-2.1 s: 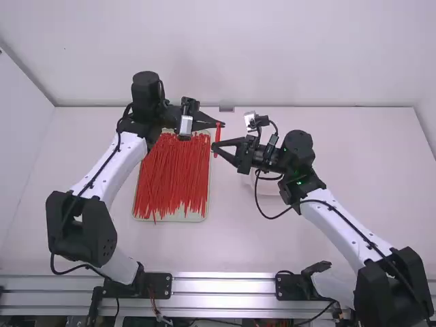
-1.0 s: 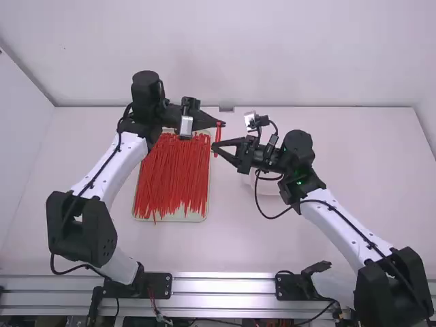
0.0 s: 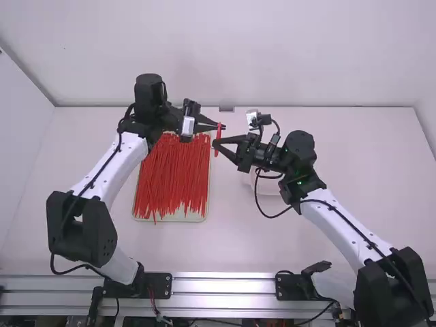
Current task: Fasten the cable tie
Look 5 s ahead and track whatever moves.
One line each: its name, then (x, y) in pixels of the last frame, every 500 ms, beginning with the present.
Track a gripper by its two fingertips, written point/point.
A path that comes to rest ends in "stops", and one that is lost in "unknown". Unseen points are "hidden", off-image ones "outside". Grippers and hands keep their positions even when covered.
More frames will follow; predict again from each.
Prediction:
red cable tie: (218, 140) (219, 140) (221, 142) (222, 144) (222, 146) (221, 149) (225, 153) (228, 155) (230, 155) (230, 156) (229, 158)
robot's left gripper: (226, 128)/(226, 128) (227, 132)/(227, 132) (227, 138)/(227, 138) (228, 140)/(228, 140) (228, 142)/(228, 142) (228, 145)/(228, 145) (234, 150)/(234, 150) (235, 149)/(235, 149) (237, 151)/(237, 151) stops
robot's right gripper: (214, 141)/(214, 141) (216, 139)/(216, 139) (218, 140)/(218, 140) (219, 141)/(219, 141) (222, 142)/(224, 140) (231, 142)/(235, 134) (224, 142)/(229, 133) (225, 140)/(227, 135) (226, 138)/(227, 137) stops

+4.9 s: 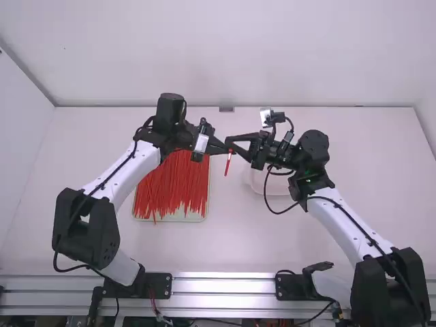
red cable tie: (230, 157) (228, 163) (228, 166) (228, 170) (228, 173) (232, 172) (231, 156) (231, 141) (231, 132) (235, 130) (264, 124)
robot's left gripper: (237, 153)/(237, 153) (235, 160)/(235, 160) (233, 170)/(233, 170) (229, 190)/(229, 190) (227, 196)/(227, 196) (228, 195)/(228, 195) (233, 174)/(233, 174) (233, 161)/(233, 161) (233, 160)/(233, 160) (234, 146)/(233, 169) (232, 148)/(231, 177)
robot's right gripper: (226, 139)/(226, 139) (225, 141)/(225, 141) (227, 140)/(227, 140) (227, 141)/(227, 141) (227, 142)/(227, 142) (235, 136)/(239, 128) (256, 134)/(266, 123) (230, 153)/(237, 134) (219, 153)/(225, 141) (222, 148)/(222, 148) (258, 141)/(258, 141)

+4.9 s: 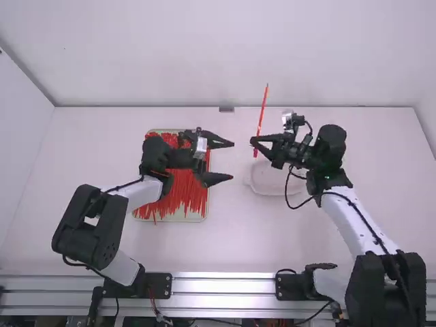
red cable tie: (261, 122) (275, 131) (280, 144) (279, 159) (279, 174) stops
robot's left gripper: (234, 145)/(232, 176) (221, 153)/(227, 174) (215, 152)/(225, 170) (214, 152)/(225, 170) (215, 152)/(225, 170) (209, 151)/(220, 167) (192, 153)/(208, 169) (168, 169)/(184, 177) (156, 194)/(165, 196) (147, 193)/(148, 193) (143, 188)/(143, 188)
robot's right gripper: (251, 139)/(251, 139) (272, 148)/(272, 148) (272, 155)/(272, 155) (267, 164)/(280, 166) (263, 165)/(285, 168) (265, 154)/(290, 155) (270, 156)/(296, 155) (304, 156)/(326, 156) (309, 178)/(319, 178) (310, 192)/(310, 192) (314, 187)/(314, 187)

